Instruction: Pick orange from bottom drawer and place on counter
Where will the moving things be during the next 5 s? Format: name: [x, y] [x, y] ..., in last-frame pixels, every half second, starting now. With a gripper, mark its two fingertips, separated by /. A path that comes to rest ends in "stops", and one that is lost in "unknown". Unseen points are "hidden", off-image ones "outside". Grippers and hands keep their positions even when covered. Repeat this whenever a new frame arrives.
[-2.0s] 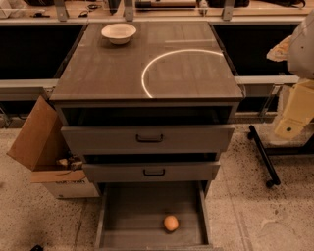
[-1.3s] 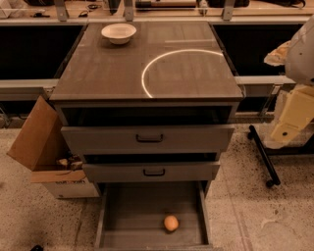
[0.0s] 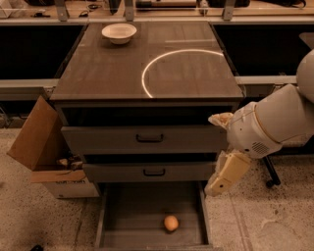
robot gripper with yellow fingers: [209, 119]/[206, 193] [198, 147]/[200, 215] [188, 173]/[193, 230] [189, 173]/[194, 231] [187, 179]/[194, 231] [184, 184]/[193, 232] [182, 186]/[192, 233] [178, 193]/[187, 239] [174, 197]/[183, 240] [170, 198]/[178, 240] [168, 201]/[175, 239]

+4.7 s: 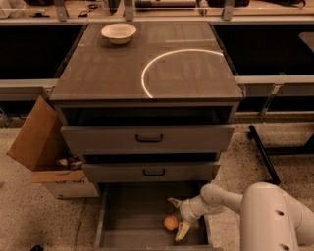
orange: [171, 223] [171, 223] [171, 223] [171, 223] [173, 224] [178, 222] [188, 214] [195, 209] [197, 207] [200, 202] [204, 195]
robot gripper with yellow fingers: [169, 199]/[176, 240] [167, 201]/[174, 239] [165, 204]/[172, 238] [165, 207]/[172, 237] [167, 213]/[173, 236] [172, 214]/[177, 233] [181, 205]/[187, 225] [187, 201]/[194, 221] [189, 198]/[196, 219] [192, 193]/[199, 215] [195, 186]/[202, 208]

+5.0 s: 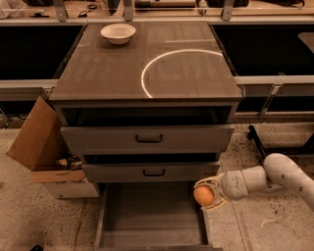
orange: [204, 195] [211, 190] [230, 173] [247, 158] [243, 150] [240, 129] [238, 89] [219, 74] [210, 72] [206, 71] [197, 68]
robot gripper with yellow fingers: [195, 186]/[202, 208] [201, 180]/[212, 204] [219, 163]/[229, 188] [235, 147]/[243, 175] [232, 138]/[239, 166] [229, 116]/[235, 144] [227, 76]/[231, 104] [209, 62]/[211, 88] [201, 61]/[202, 85] [197, 61]/[198, 84] [189, 58]/[189, 79]

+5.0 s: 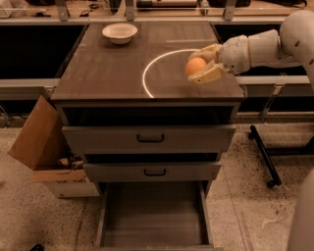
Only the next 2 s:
orange: [197, 68] [190, 64] [185, 64] [181, 64] [177, 65]
robot gripper with yellow fingers: [189, 58]/[189, 79] [183, 56]/[182, 74] [180, 55]/[177, 73] [178, 56]/[175, 75] [176, 57]/[173, 76]

